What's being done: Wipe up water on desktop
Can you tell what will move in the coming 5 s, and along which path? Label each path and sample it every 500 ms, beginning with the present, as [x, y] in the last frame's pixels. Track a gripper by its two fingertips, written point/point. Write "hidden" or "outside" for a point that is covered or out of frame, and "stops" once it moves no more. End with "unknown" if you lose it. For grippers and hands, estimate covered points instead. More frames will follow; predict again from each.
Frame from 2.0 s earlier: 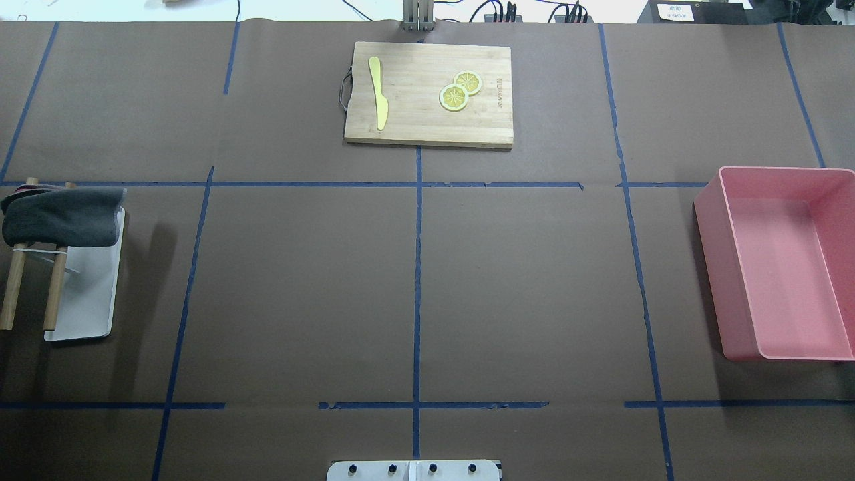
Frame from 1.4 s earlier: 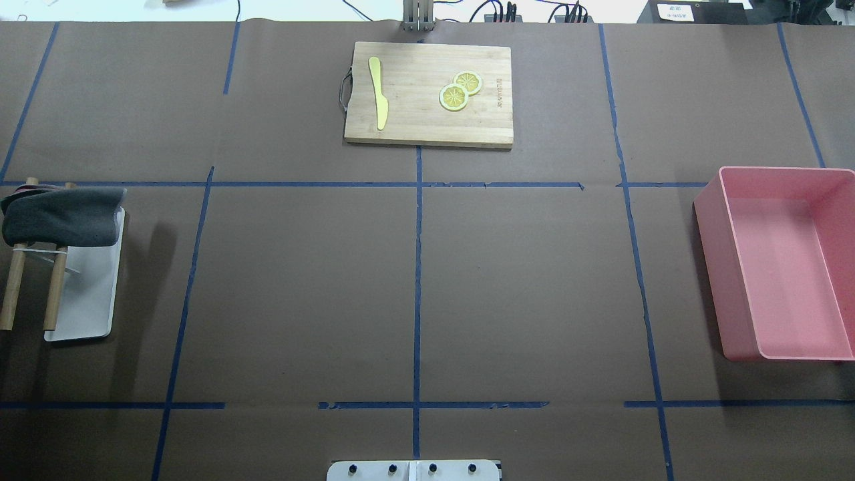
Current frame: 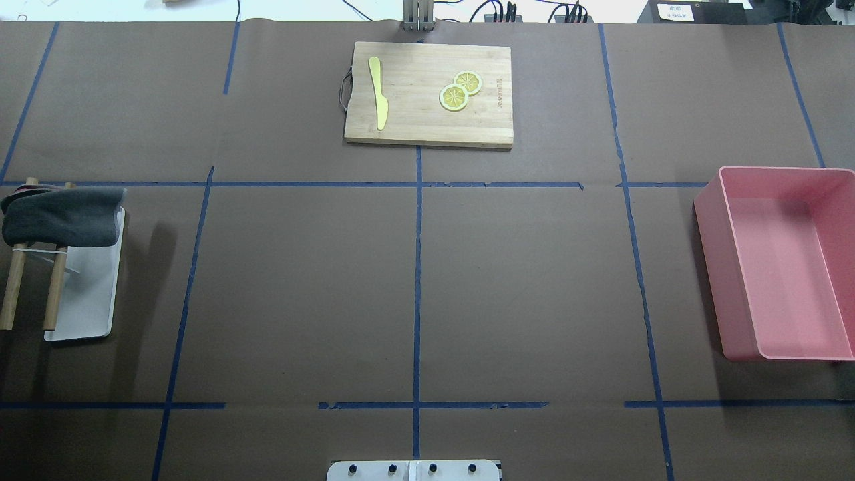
robot's left gripper: outside outside outside outside outside outside/[11, 225] outside/[22, 220] outside/[25, 218] outside/[21, 220] [2, 222]/[17, 220] [6, 220]/[12, 219]

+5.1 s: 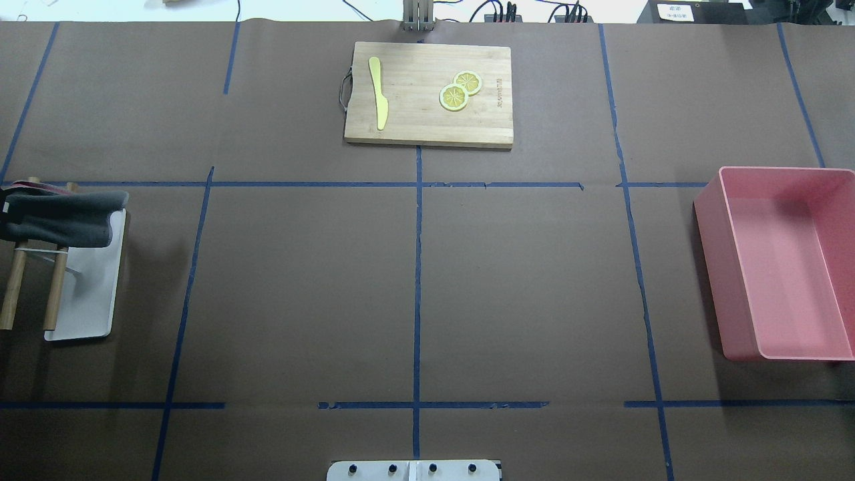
dark gray cloth: [61, 216] [69, 182] [77, 147] [85, 113] [192, 147] [302, 166] [339, 162] [377, 172] [419, 210] [429, 236] [431, 253]
robot's left gripper: [6, 218]/[10, 218] outside outside [23, 93]/[26, 91] [149, 144]/[152, 143] [272, 172]/[274, 170] [322, 163]/[324, 161] [349, 176]/[352, 175] [394, 218]/[397, 217] [406, 243]/[408, 243] [409, 258]/[412, 258]
robot's right gripper: outside outside outside [841, 129]/outside [704, 118]/[747, 107] [599, 149]/[639, 129] [496, 202]/[535, 172] [451, 225]/[490, 192] [441, 237]/[480, 202] [440, 239]/[479, 204] [437, 251]/[475, 216]

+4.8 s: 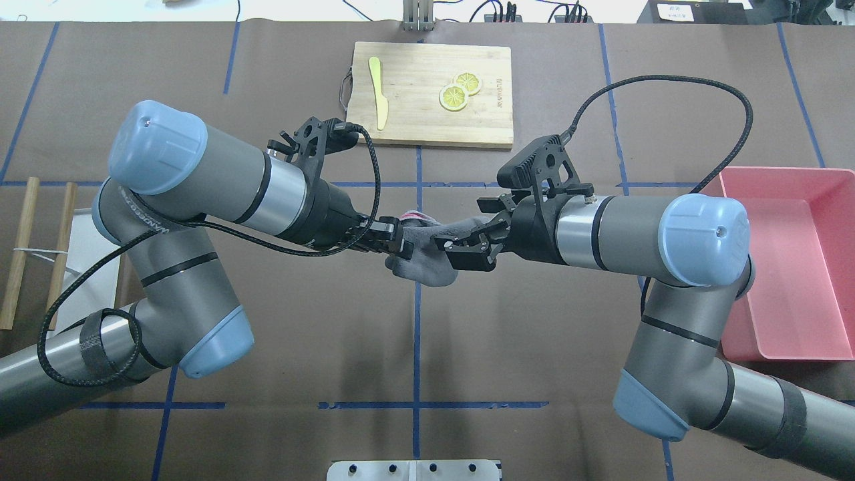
dark gray cloth: [430, 250] [431, 256] [429, 257] [427, 257] [423, 258] [425, 259] [431, 269] [434, 275] [467, 273] [532, 243] [560, 244]
robot's left gripper: [408, 256]/[410, 256] [409, 259]/[412, 259] [409, 259]/[412, 259] [409, 259]/[412, 259] [409, 259]/[412, 259] [409, 259]/[413, 259] [392, 257]/[426, 258] [378, 250]/[425, 249] [323, 205]/[369, 196] [223, 121]/[267, 102] [119, 55]/[168, 44]
robot's right gripper: [439, 244]/[477, 209] [434, 268]/[471, 233] [432, 272]/[467, 238] [436, 266]/[460, 243] [446, 255]/[447, 254] [447, 255]/[447, 254] [446, 255]/[447, 254] [452, 258]/[453, 257] [495, 257]/[496, 257] [559, 220]/[560, 220] [594, 208]/[595, 208]

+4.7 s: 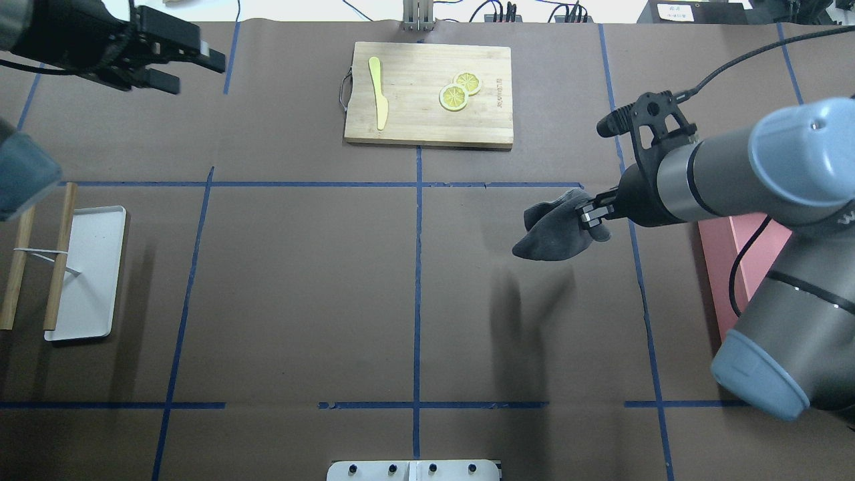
dark gray cloth: [557, 228] [561, 254] [565, 280] [567, 284] [579, 261] [601, 217] [593, 217] [561, 261] [529, 306] [517, 322] [527, 284]
robot's left gripper: [186, 90]/[230, 71] [72, 48]/[129, 45] outside/[41, 79] outside outside outside outside outside outside outside outside
robot's right gripper: [579, 212]/[580, 211] [601, 217]/[603, 216] [597, 263]/[598, 263] [578, 276]/[579, 275] [608, 228]/[609, 227] [650, 171]/[651, 171] [606, 193]/[607, 193] [548, 261]/[549, 260] [501, 326]/[502, 326] [488, 357]/[489, 357] [528, 278]/[529, 278]

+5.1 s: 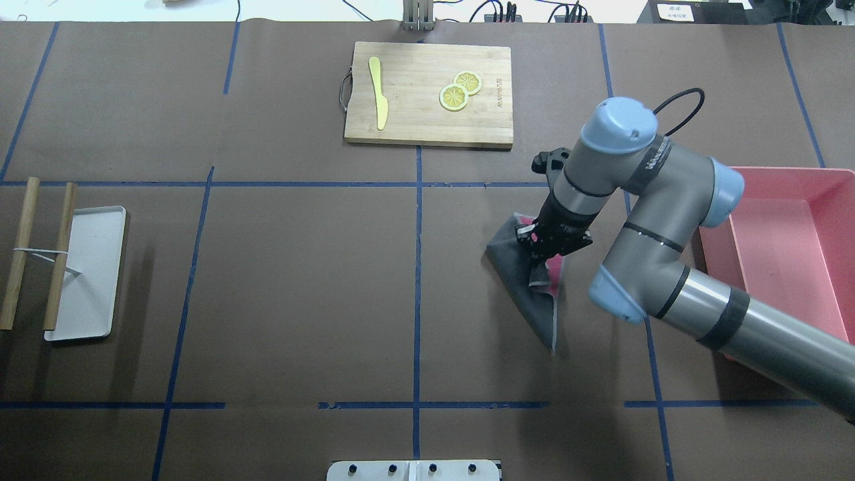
dark gray cloth: [529, 275] [554, 236] [578, 196] [620, 127] [725, 144] [807, 210] [821, 267] [815, 283] [808, 289] stops
robot's right gripper: [536, 264]/[537, 264] [566, 214]/[568, 214] [591, 167]/[592, 167] [649, 103]/[650, 103] [784, 96]/[785, 96] outside outside outside outside outside outside

